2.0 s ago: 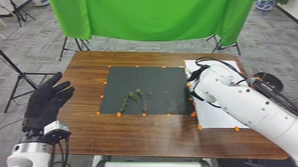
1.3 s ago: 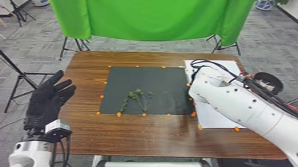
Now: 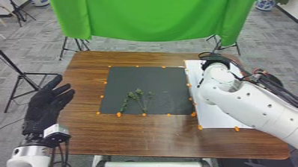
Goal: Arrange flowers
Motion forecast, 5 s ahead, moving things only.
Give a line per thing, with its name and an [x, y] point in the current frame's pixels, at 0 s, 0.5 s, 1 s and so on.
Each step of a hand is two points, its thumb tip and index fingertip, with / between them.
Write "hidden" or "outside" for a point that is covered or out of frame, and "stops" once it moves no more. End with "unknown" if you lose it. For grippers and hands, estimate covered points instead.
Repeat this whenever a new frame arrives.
dark green forked sprig: hidden [184, 84] [174, 96] [171, 100] [169, 102] stops
left black-gloved robot hand: [60, 77]/[69, 86] [59, 78]/[68, 87] [59, 78]/[68, 87] [60, 78]/[69, 87] [61, 77]/[70, 86] [61, 78]/[70, 87] [61, 80]/[69, 89] [63, 80]/[72, 89] [66, 80]/[74, 89] [68, 79]/[76, 88] [68, 78]/[76, 88]
right black-gloved robot hand: [206, 77]/[209, 76] [193, 77]/[196, 75] [180, 93]/[183, 92] [175, 100]/[177, 99] [172, 104]/[175, 102] [169, 99]/[174, 98] [165, 90]/[175, 89] [180, 87]/[190, 86] [199, 87]/[209, 84] [206, 88]/[216, 84] [208, 90]/[216, 86]

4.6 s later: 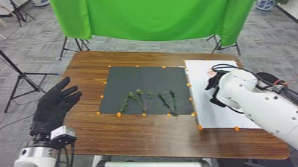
left black-gloved robot hand: [68, 79]/[76, 88] [68, 78]/[76, 88] [66, 78]/[75, 87] [57, 80]/[67, 89] [41, 84]/[51, 93] [43, 80]/[54, 89] [47, 75]/[58, 83] [46, 71]/[56, 80] [50, 74]/[59, 83] [50, 79]/[60, 88] [45, 86]/[55, 94]
right black-gloved robot hand: [206, 89]/[216, 85] [209, 90]/[216, 86] [209, 89]/[214, 86] [194, 83]/[197, 81] [150, 80]/[153, 78] [130, 89]/[134, 88] [119, 98]/[123, 97] [118, 101]/[122, 100] [117, 102]/[120, 100] [107, 101]/[119, 98] [105, 93]/[118, 91]

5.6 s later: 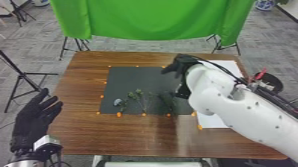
small pale pink flower: hidden hidden [223, 86] [223, 86] hidden hidden hidden hidden hidden hidden [127, 96]
left black-gloved robot hand: [46, 90]/[56, 98] [50, 91]/[60, 99] [53, 90]/[63, 97] [55, 88]/[65, 96] [56, 88]/[65, 96] [56, 88]/[65, 96] [56, 88]/[65, 96] [54, 89]/[64, 97] [48, 89]/[58, 97] [47, 85]/[57, 94] [52, 81]/[61, 90]
right black-gloved robot hand: [162, 72]/[176, 77] [201, 83]/[211, 84] [210, 82]/[220, 84] [212, 83]/[223, 84] [211, 90]/[222, 86] [211, 93]/[222, 87] [216, 91]/[221, 87] [207, 86]/[210, 84] [170, 82]/[173, 81] [133, 90]/[137, 89] [123, 96]/[126, 94]

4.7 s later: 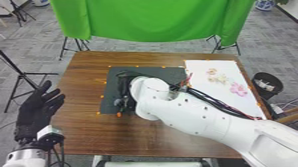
small pale pink flower: hidden [127, 96] [126, 96] [122, 96] [118, 95] [118, 95] [119, 96] [119, 96] [119, 95] [120, 92] [121, 90]
left black-gloved robot hand: [48, 83]/[59, 91] [54, 80]/[63, 89] [56, 78]/[65, 86] [59, 79]/[68, 87] [57, 81]/[66, 89] [51, 86]/[61, 93] [53, 86]/[62, 94] [56, 85]/[65, 93] [57, 85]/[66, 92] [59, 84]/[68, 92] [58, 87]/[67, 95]
right black-gloved robot hand: [122, 95]/[125, 94] [123, 96]/[127, 95] [122, 96]/[126, 95] [120, 95]/[124, 94] [110, 92]/[116, 90] [99, 92]/[108, 89] [103, 100]/[115, 95] [104, 100]/[117, 96] [104, 99]/[118, 95] [104, 96]/[118, 92] [104, 87]/[117, 84]

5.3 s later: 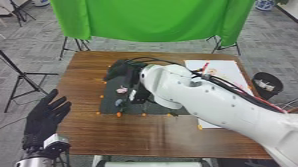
left black-gloved robot hand: [55, 91]/[65, 99] [54, 93]/[64, 101] [55, 90]/[65, 99] [56, 88]/[66, 97] [58, 86]/[68, 95] [59, 86]/[69, 95] [58, 86]/[69, 95] [57, 86]/[68, 96] [55, 87]/[65, 96] [54, 87]/[64, 95] [57, 83]/[67, 92]
right black-gloved robot hand: [105, 79]/[117, 77] [183, 52]/[201, 58] [199, 64]/[214, 67] [215, 76]/[228, 76] [227, 87]/[239, 85] [230, 92]/[240, 88] [237, 92]/[241, 89] [233, 84]/[237, 82] [196, 74]/[200, 72] [155, 78]/[159, 76] [140, 85]/[144, 83]

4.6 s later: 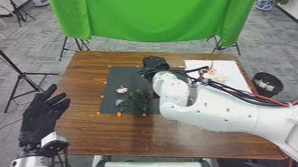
left black-gloved robot hand: [54, 86]/[64, 95] [58, 82]/[68, 91] [61, 79]/[71, 88] [62, 79]/[72, 89] [63, 82]/[72, 91] [56, 87]/[66, 96] [58, 87]/[67, 95] [59, 87]/[69, 95] [60, 87]/[70, 95] stops
right black-gloved robot hand: [147, 80]/[150, 78] [138, 86]/[142, 84] [131, 92]/[135, 90] [130, 96]/[134, 94] [129, 96]/[133, 94] [122, 93]/[132, 90] [157, 87]/[167, 85] [191, 81]/[202, 79] [217, 77]/[228, 75] [210, 82]/[220, 79] [206, 85]/[215, 82]

